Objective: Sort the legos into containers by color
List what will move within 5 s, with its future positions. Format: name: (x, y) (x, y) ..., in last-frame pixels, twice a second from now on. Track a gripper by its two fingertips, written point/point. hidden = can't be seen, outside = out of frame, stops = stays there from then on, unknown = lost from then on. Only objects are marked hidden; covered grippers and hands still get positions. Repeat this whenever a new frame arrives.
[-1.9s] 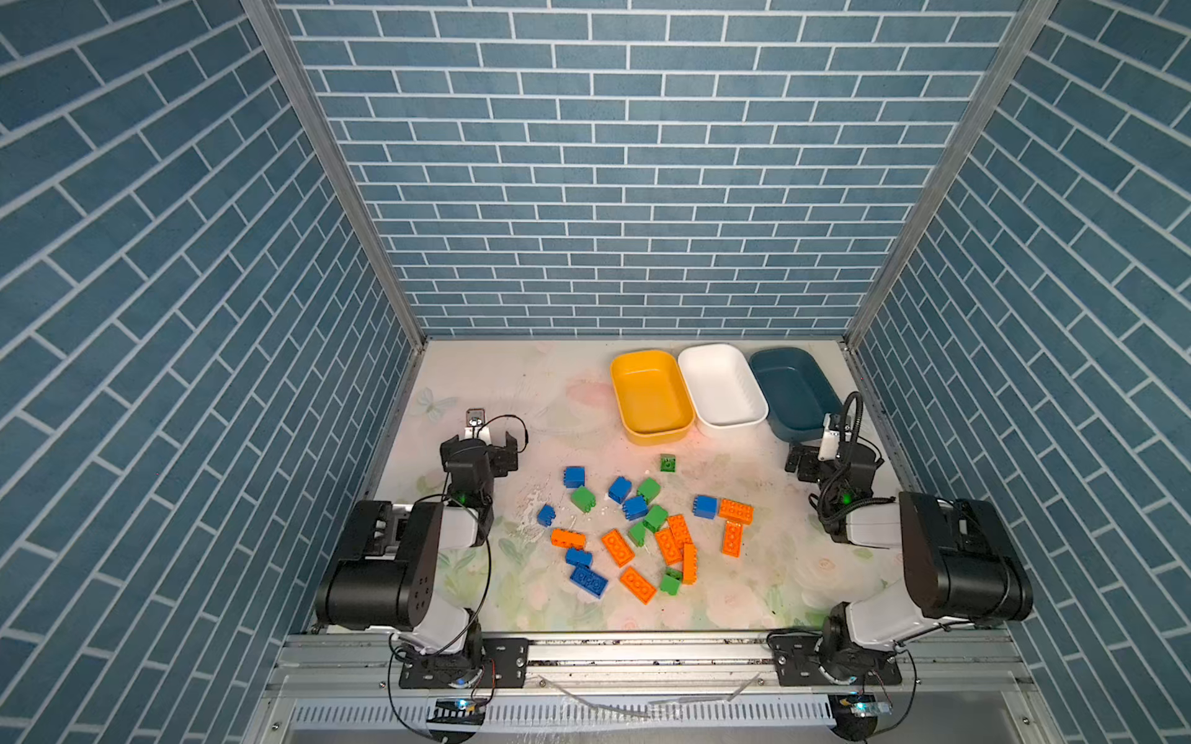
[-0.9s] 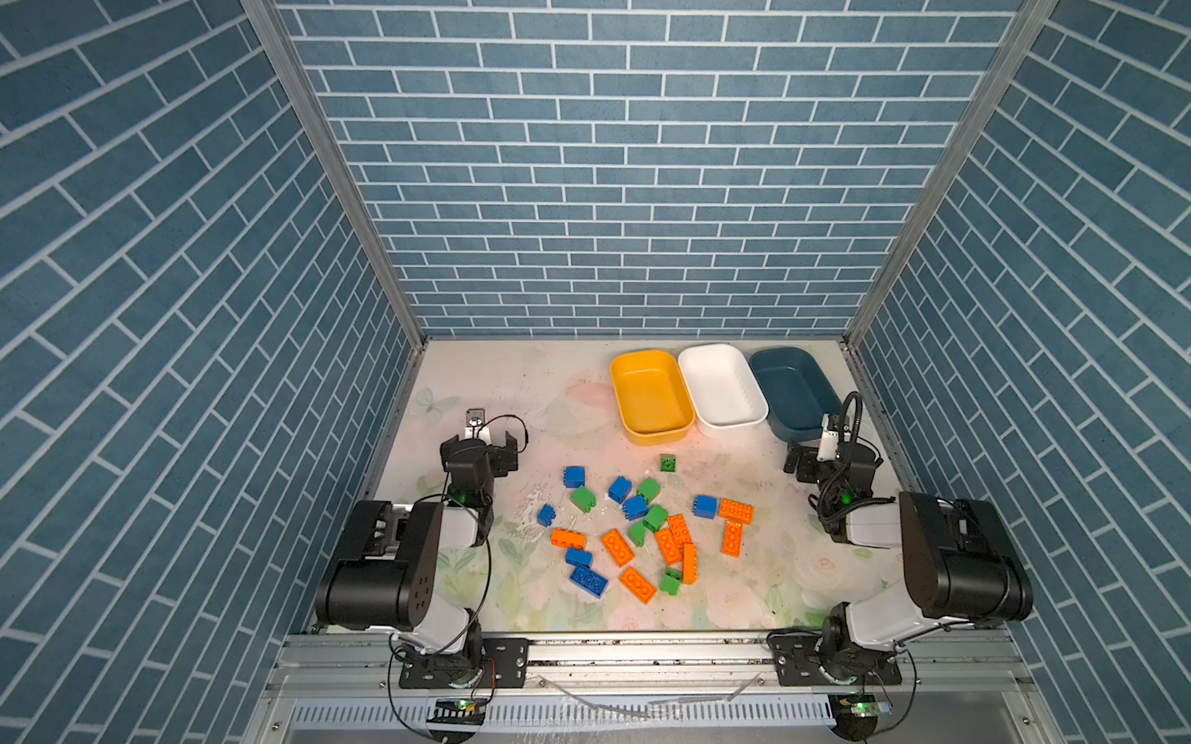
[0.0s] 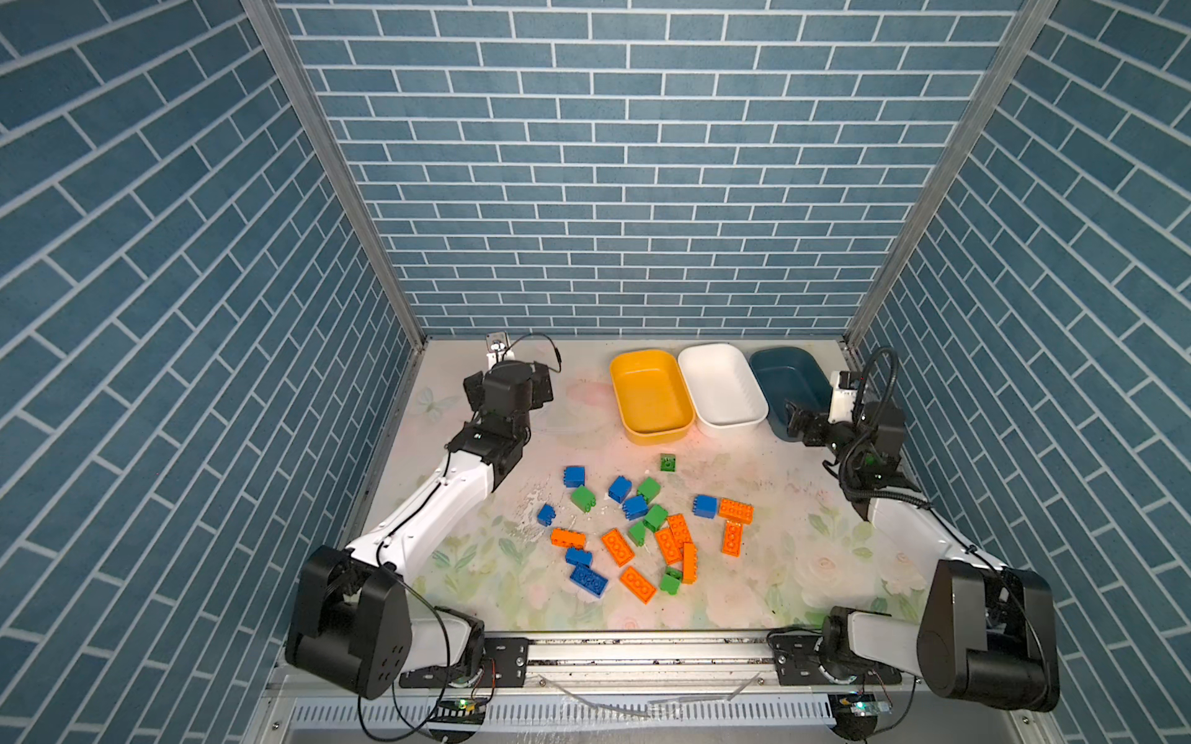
yellow container: (651, 394) (651, 394) (643, 394) (625, 393) (600, 391) (591, 391) (587, 396) (584, 403) stops
white container: (722, 387) (722, 387) (712, 388) (694, 390) (671, 392) (660, 392) (657, 396) stops
dark teal container: (796, 392) (798, 392) (788, 395) (769, 399) (744, 407) (734, 409) (733, 409) stops
robot's left gripper: (484, 374)/(535, 366) (555, 395)/(597, 382) (586, 410)/(627, 401) (561, 410)/(603, 403) (526, 402)/(570, 395) (518, 412)/(561, 408) (536, 429)/(560, 427) (541, 442)/(565, 440) (542, 437)/(568, 436) (525, 426)/(571, 423) (534, 473)/(580, 470)
robot's right gripper: (786, 401)/(829, 403) (763, 378)/(796, 393) (737, 391)/(764, 401) (713, 400)/(734, 404) (690, 409)/(708, 410) (682, 415)/(698, 413) (683, 418)/(699, 416) (681, 427)/(698, 422) (672, 412)/(692, 410) (677, 398)/(717, 396) (704, 417)/(745, 422)

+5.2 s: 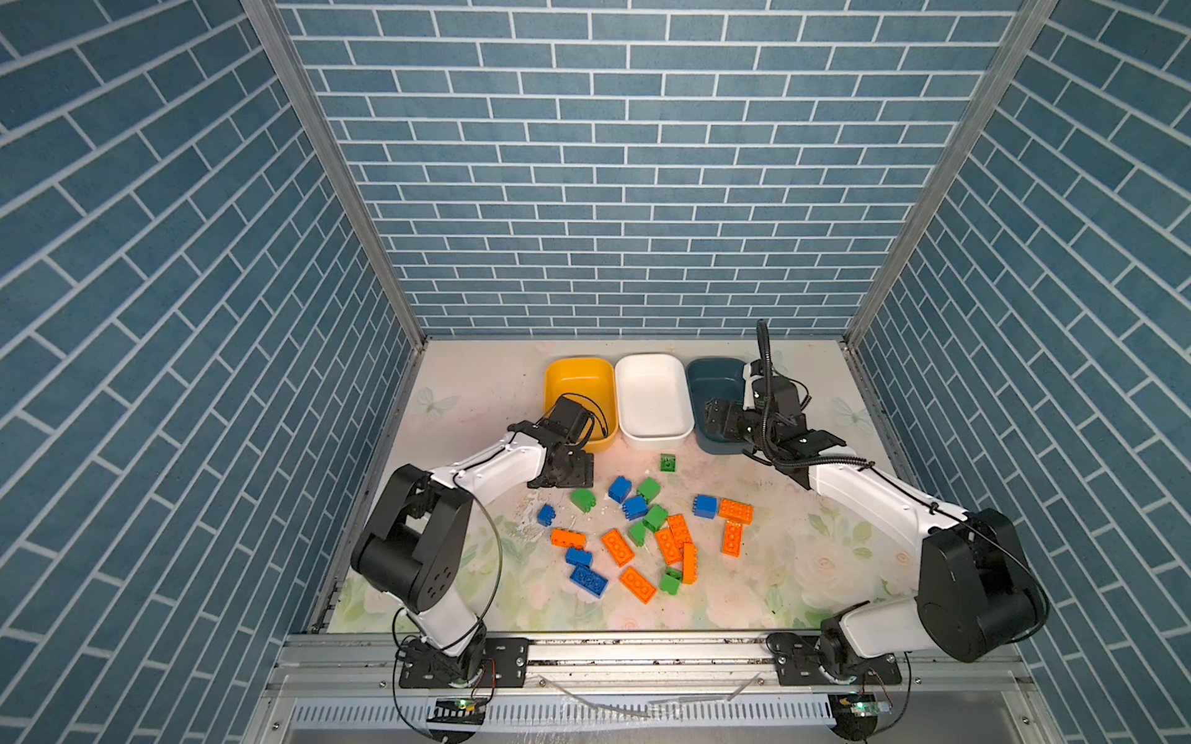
green square lego brick: (668, 463) (668, 463) (668, 463) (668, 463) (668, 463) (668, 463) (668, 463) (668, 463) hidden hidden (657, 441)
robot's left gripper: (549, 479)/(587, 478) (561, 477)/(586, 478) (556, 482)/(576, 482) (561, 412)/(583, 411) (585, 402)/(604, 402) (581, 404)/(610, 402) (564, 395)/(609, 391) (542, 398)/(588, 391) (536, 404)/(582, 394) stops
robot's right gripper: (706, 406)/(747, 412) (709, 399)/(750, 406) (712, 402)/(755, 404) (715, 415)/(758, 408) (707, 424)/(749, 412) (689, 446)/(728, 433) (669, 461)/(703, 454) (657, 462)/(685, 456) (661, 463)/(674, 459) (654, 461)/(667, 455) (648, 423)/(661, 417)

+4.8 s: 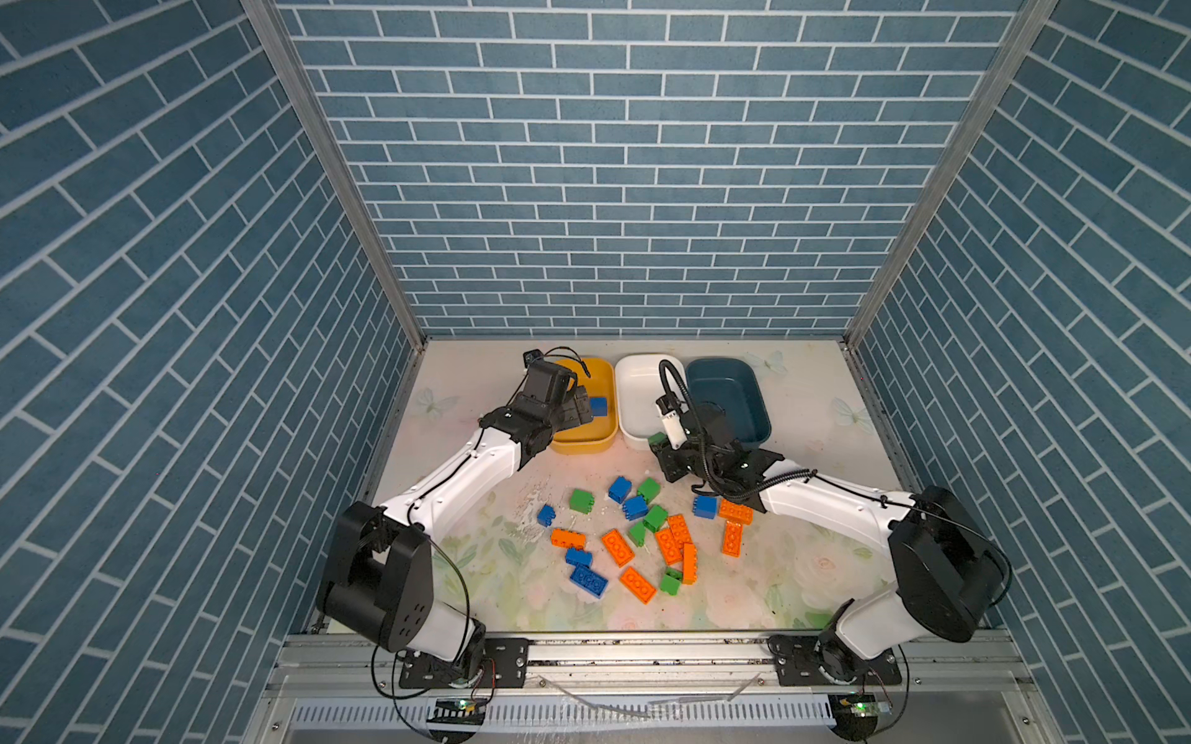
green square lego brick: (657, 441) hidden hidden hidden hidden hidden hidden hidden hidden (659, 417) (659, 417)
green square lego brick: (649, 489) (649, 489) (649, 489) (649, 489) (649, 489) (649, 489) (647, 485) (645, 471) (648, 441) hidden hidden
robot's left gripper: (538, 411)/(582, 399) (527, 413)/(573, 400) (533, 417)/(578, 406) (540, 418)/(585, 408) (542, 417)/(586, 407) (542, 422)/(587, 413) (548, 438)/(592, 430) (545, 465)/(590, 460) (560, 478)/(606, 480) (578, 488)/(621, 493) (602, 487)/(637, 493)
robot's right gripper: (652, 445)/(665, 438) (648, 405)/(661, 401) (642, 406)/(664, 401) (644, 441)/(667, 428) (647, 486)/(663, 468) (642, 498)/(657, 479) (641, 497)/(656, 477) (639, 482)/(649, 467) (647, 439)/(660, 426) (647, 409)/(662, 401) (626, 404)/(648, 393)

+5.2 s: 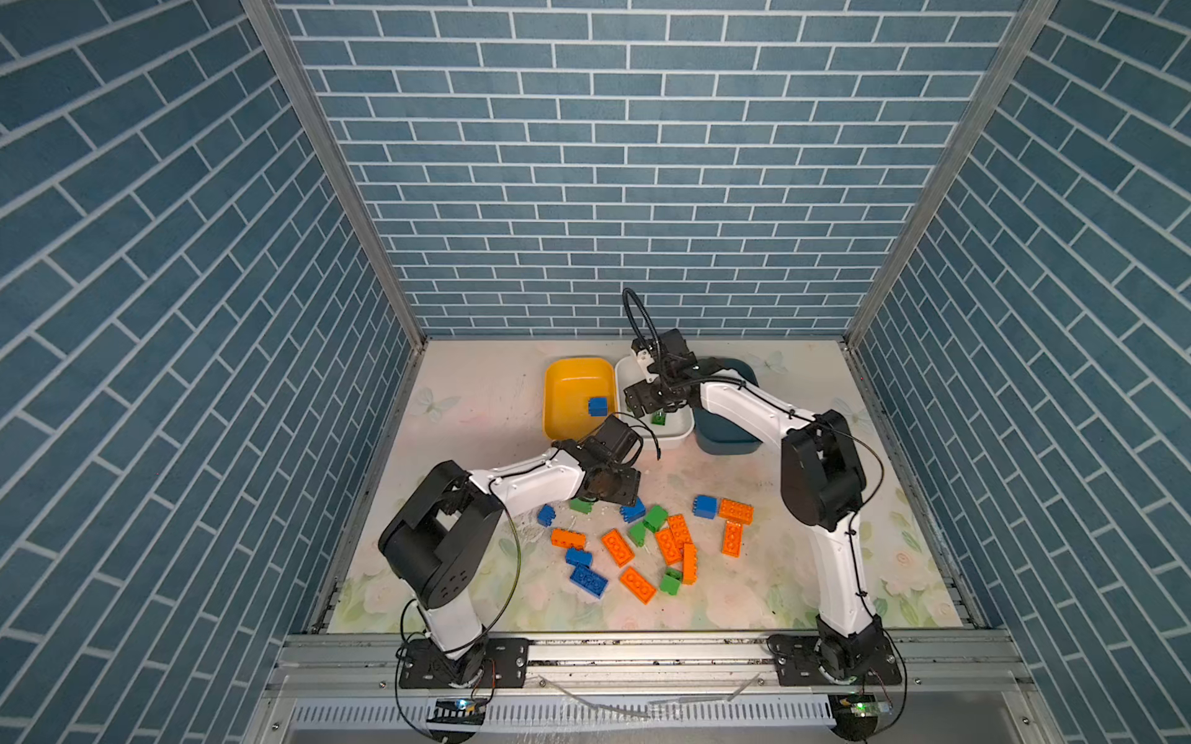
robot's left gripper: (609, 488)/(636, 493) (612, 489)/(632, 493) (615, 487)/(630, 490) (613, 438)/(629, 441) (579, 408)/(594, 407) (569, 408)/(600, 405) (574, 393)/(617, 387) (572, 399)/(616, 393) (572, 402)/(615, 397) (567, 411)/(610, 405) (576, 414)/(620, 410)
robot's right gripper: (627, 402)/(660, 386) (659, 410)/(700, 398) (689, 416)/(735, 413) (703, 412)/(749, 414) (710, 413)/(757, 417) (723, 438)/(769, 443) (732, 481)/(774, 488) (724, 504)/(760, 511) (720, 507)/(754, 513) (722, 510)/(753, 512) (727, 479)/(757, 484)

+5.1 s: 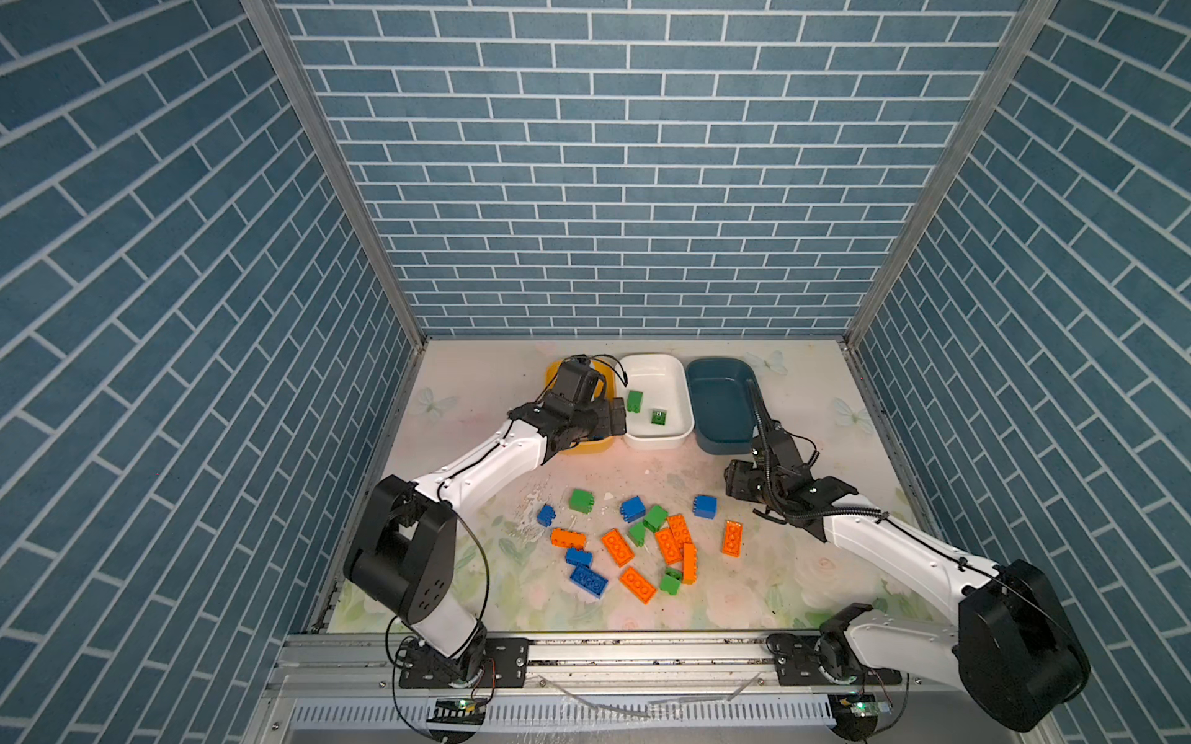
orange long lego brick: (731, 538) (731, 538) (731, 538) (731, 538) (731, 538) (731, 538) (734, 536) (739, 534) hidden hidden (724, 394)
robot's left gripper: (582, 417)/(625, 414) (611, 424)/(652, 429) (607, 426)/(648, 431) (602, 431)/(644, 438) (603, 431)/(646, 438) (609, 426)/(651, 433) (611, 428)/(652, 434) (625, 426)/(667, 437) (658, 432)/(697, 448) (646, 429)/(687, 442) (634, 432)/(677, 443)
robot's right gripper: (727, 472)/(757, 477) (717, 408)/(744, 414) (705, 403)/(731, 405) (703, 404)/(734, 407) (724, 426)/(766, 432) (723, 516)/(758, 525) (727, 541)/(749, 543) (731, 529)/(746, 529) (729, 457)/(743, 458) (723, 418)/(736, 420) (722, 394)/(737, 392)

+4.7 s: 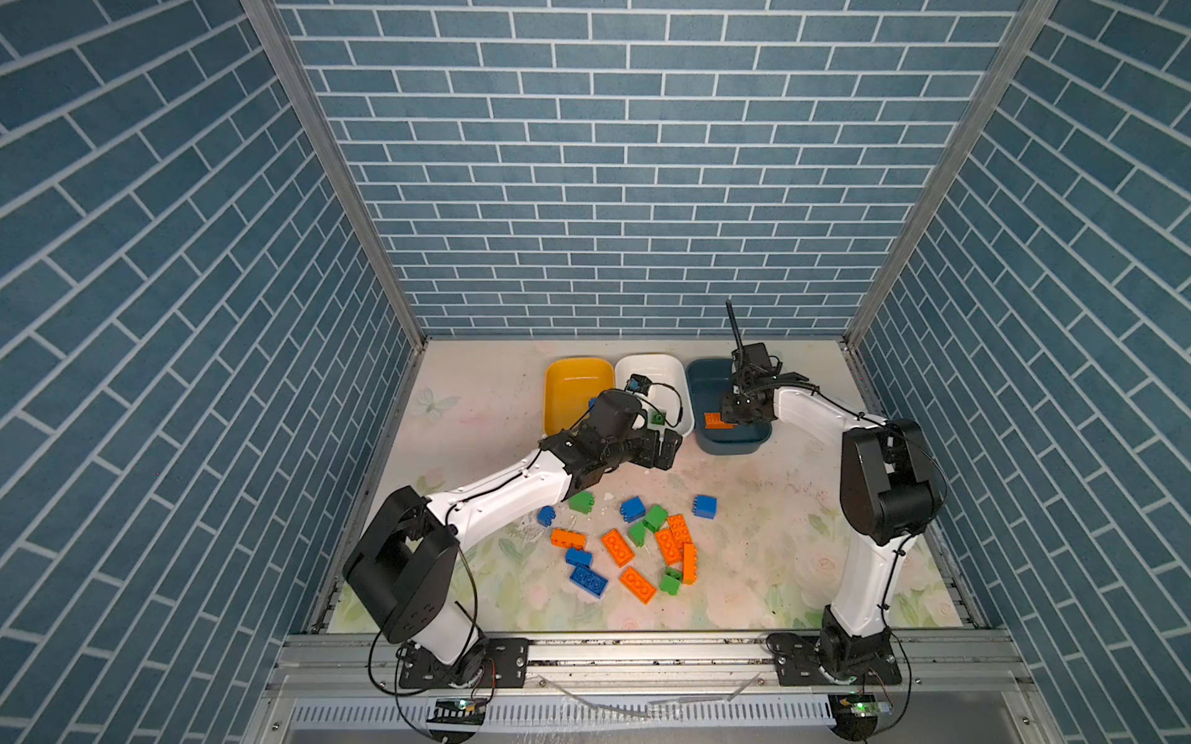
blue square lego brick: (633, 510) (633, 510) (633, 510) (633, 510) (633, 510) hidden hidden hidden hidden hidden (579, 404)
robot's left gripper: (639, 428)/(681, 441) (629, 433)/(672, 444) (609, 428)/(654, 434) (601, 444)/(644, 449) (616, 503)/(639, 517) (627, 507)/(639, 516) (628, 486)/(641, 493) (591, 442)/(606, 443) (564, 408)/(577, 403) (557, 405)/(586, 395) (561, 404)/(600, 391)
robot's right gripper: (725, 412)/(739, 412) (716, 393)/(738, 389) (709, 424)/(733, 413) (697, 490)/(711, 468) (693, 492)/(712, 459) (689, 485)/(711, 452) (685, 450)/(714, 423) (692, 428)/(728, 408) (682, 437)/(711, 411) (690, 437)/(722, 411) (669, 478)/(694, 447)

